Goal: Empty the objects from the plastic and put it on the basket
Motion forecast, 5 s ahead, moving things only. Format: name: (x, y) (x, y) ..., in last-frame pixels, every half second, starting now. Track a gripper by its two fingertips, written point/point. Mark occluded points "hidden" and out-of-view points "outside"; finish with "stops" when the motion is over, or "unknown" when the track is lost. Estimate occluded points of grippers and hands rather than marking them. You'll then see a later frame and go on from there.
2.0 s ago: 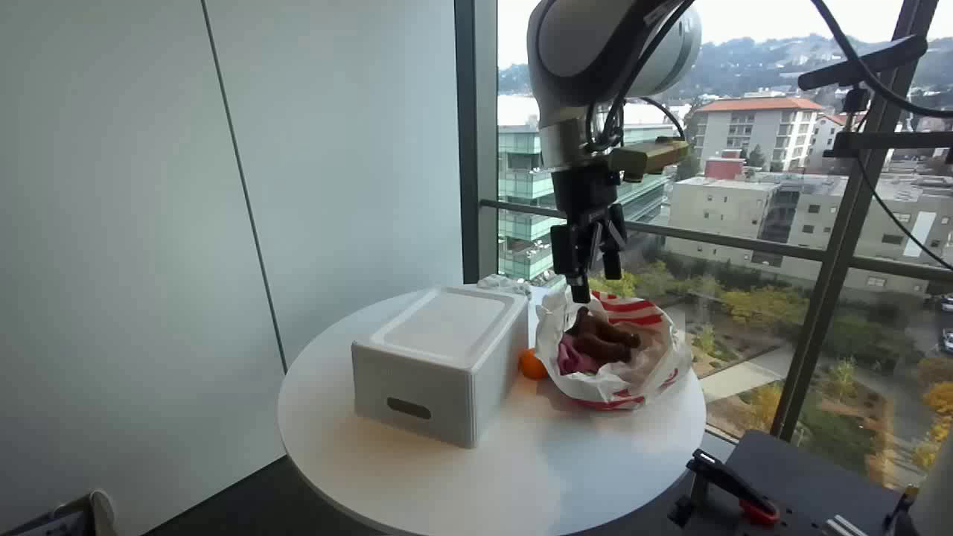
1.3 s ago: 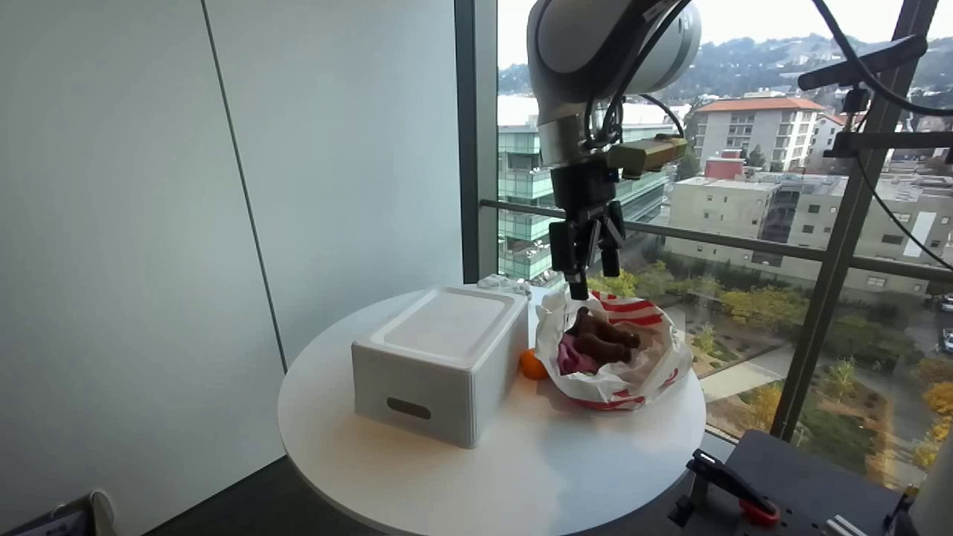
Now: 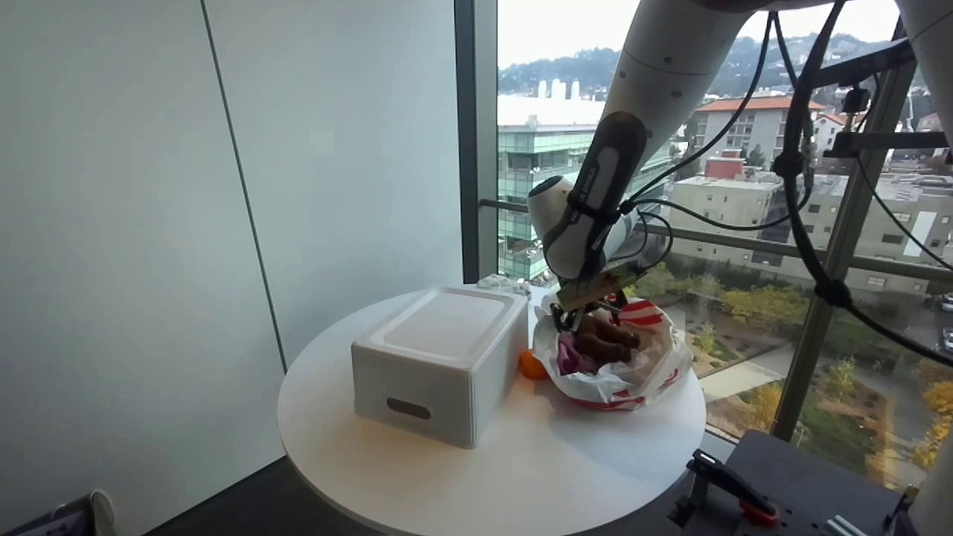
brown plush animal: (602, 337) (602, 339) (605, 342) (609, 345) (608, 344) (609, 315) (618, 277) (604, 226) (552, 210) (472, 232) (438, 277)
pink cloth: (581, 356) (581, 358) (582, 360) (585, 361) (584, 359) (588, 348) (597, 333) (584, 299) (534, 295) (460, 324) (431, 353)
gripper: (616, 323)/(579, 339) (612, 340)/(578, 356) (617, 344)/(584, 359) (604, 354)/(589, 360) (599, 354)/(594, 356) (604, 329)/(599, 332) (616, 288)/(610, 293) (605, 245)/(598, 249) (551, 192)/(544, 194) (459, 238)/(453, 241) (433, 287)/(428, 292)

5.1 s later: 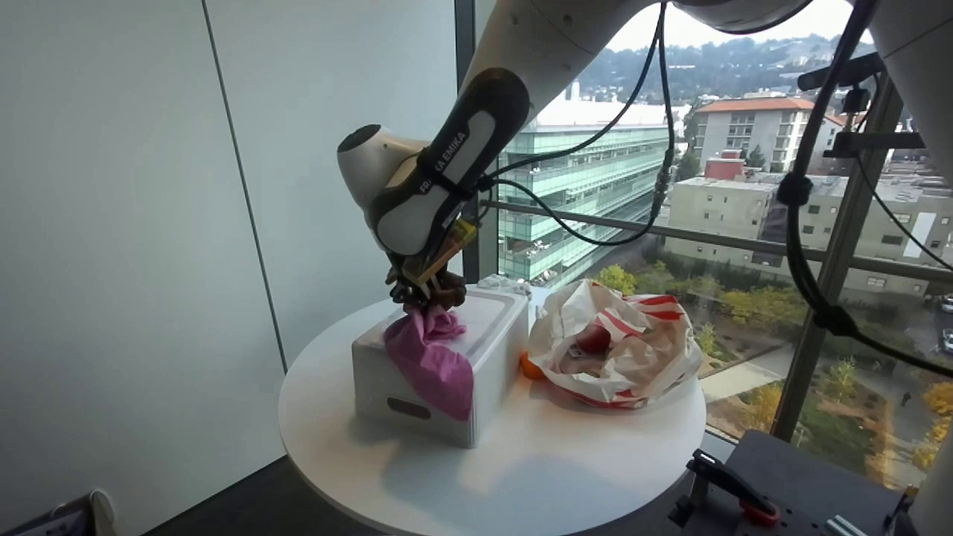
brown plush animal: (435, 292) (435, 311) stops
gripper: (437, 304)/(433, 308) (442, 326)/(432, 335) (449, 279)/(418, 298) (526, 250)/(487, 263) (617, 293)/(576, 308) (629, 341)/(590, 358) (613, 336)/(580, 352) (615, 329)/(584, 340) (616, 339)/(593, 345) (591, 339)/(584, 342) (590, 333)/(587, 336)

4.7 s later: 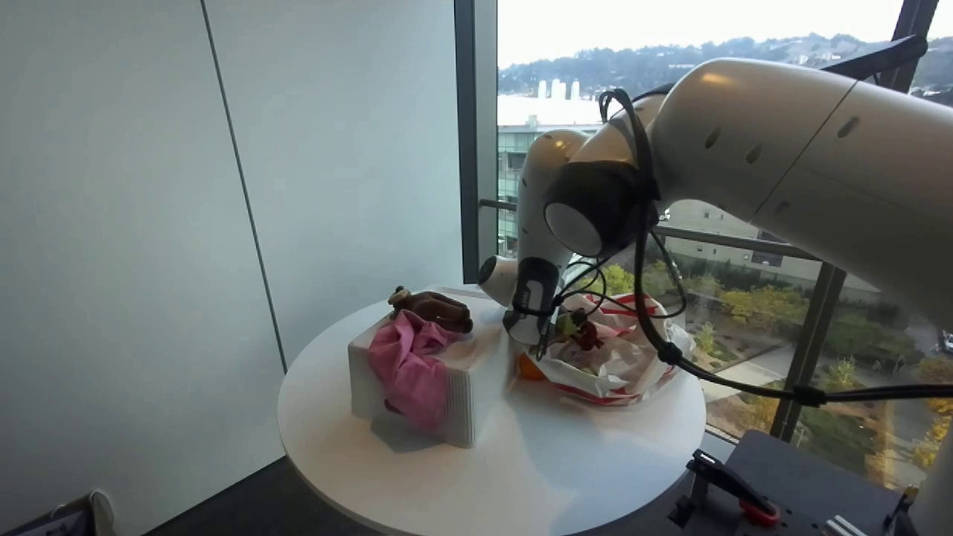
red plush radish with green leaves: (585, 342) (590, 341) (591, 344) (570, 330) (500, 282) (443, 279) (446, 283) (449, 286) stops
gripper: (587, 338)/(583, 340) (585, 328)/(582, 332) (587, 326)/(583, 330) (554, 302)/(549, 305) (488, 254)/(482, 256) (426, 262)/(416, 264) (436, 253)/(404, 256) (491, 245)/(452, 250) (562, 267)/(520, 276) (601, 309)/(560, 318) (594, 336)/(557, 344)

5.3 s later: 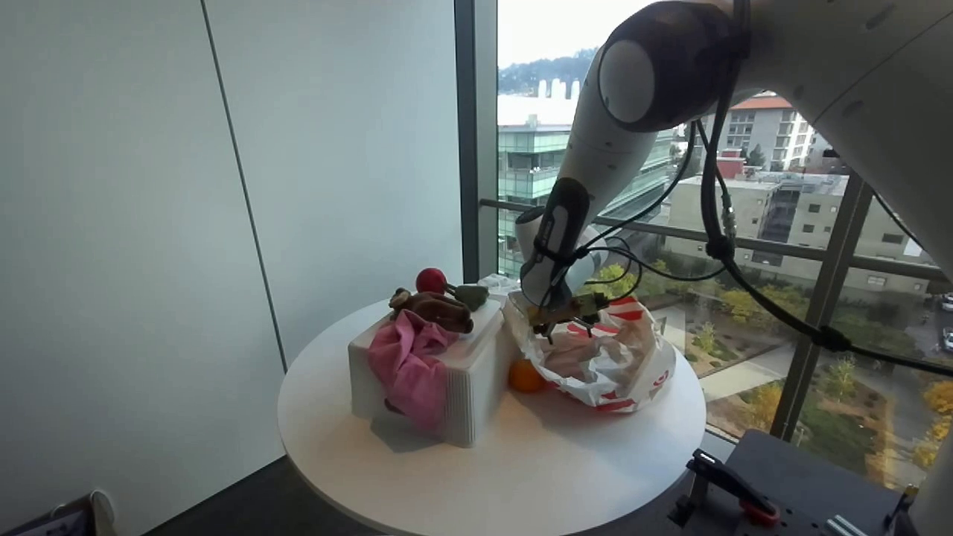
gripper: (589, 335)/(554, 342) (619, 329)/(586, 338) (621, 330)/(586, 337) (578, 331)/(544, 336) (583, 360)/(548, 362) (609, 349)/(573, 352) (635, 362)/(597, 368) (644, 371)/(608, 377) (628, 374)/(613, 376) (599, 350)/(598, 350) (605, 344)/(594, 346)

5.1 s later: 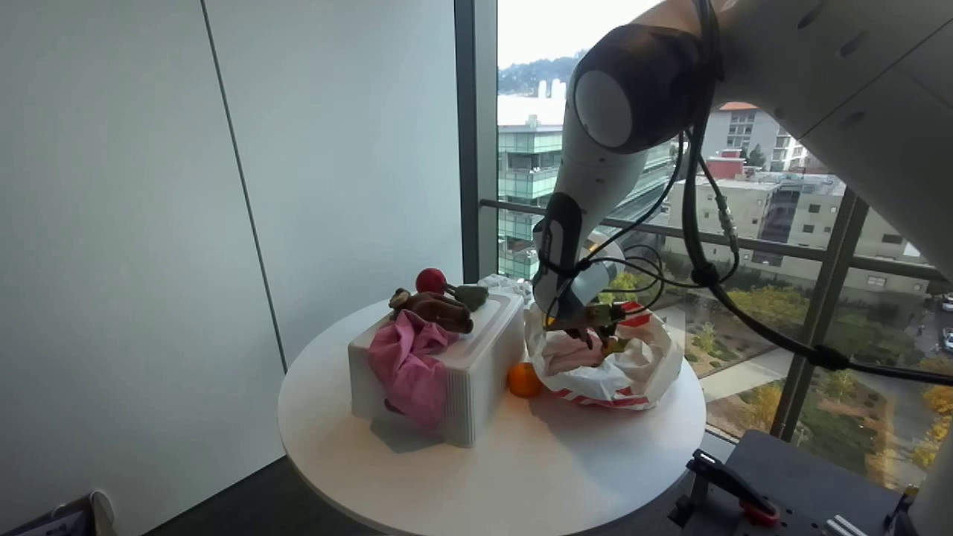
green pear: (614, 348) (590, 368) (586, 373) (588, 373) (591, 370) (594, 368) (601, 370) (603, 371) (604, 372) (604, 372) (608, 351)
gripper: (607, 345)/(593, 347) (611, 339)/(579, 344) (603, 336)/(569, 346) (601, 352)/(566, 360) (613, 362)/(577, 368) (631, 359)/(594, 367) (637, 369)/(599, 377) (637, 376)/(598, 383) (633, 376)/(593, 383) (629, 382)/(596, 386) (625, 373)/(596, 377)

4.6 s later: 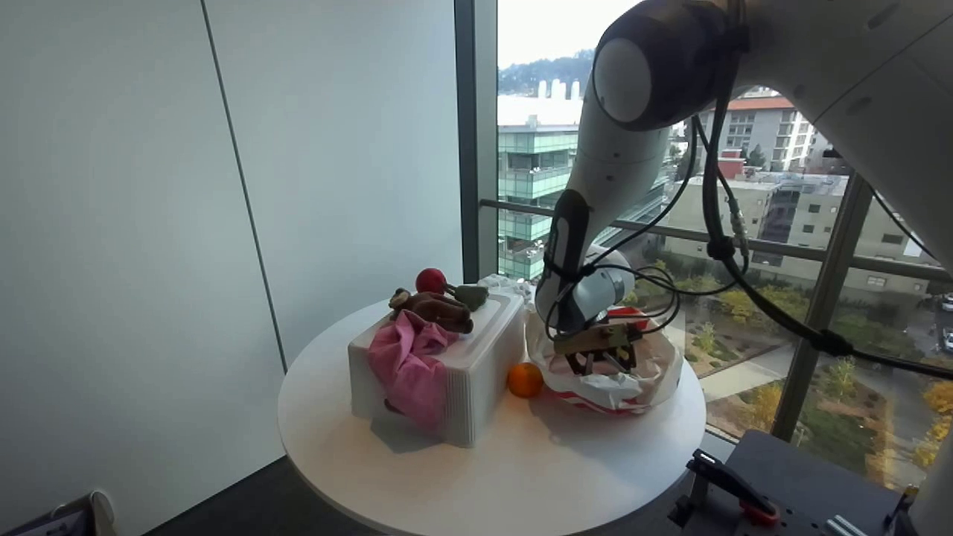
green pear: (605, 372) (608, 345) (612, 318) (610, 301) (585, 325) (562, 350) (567, 392) (571, 435) (573, 455) stops
white and red plastic bag: (605, 357) (604, 350) (603, 342) (603, 338) (602, 347) (602, 356) (602, 366) stops
gripper: (627, 382)/(597, 386) (624, 363)/(595, 366) (631, 303)/(601, 307) (628, 292)/(597, 298) (589, 324)/(557, 325) (574, 349)/(543, 350) (573, 391)/(544, 396) (582, 426)/(552, 434) (583, 412)/(543, 422) (588, 375)/(545, 379) (631, 390)/(586, 402)

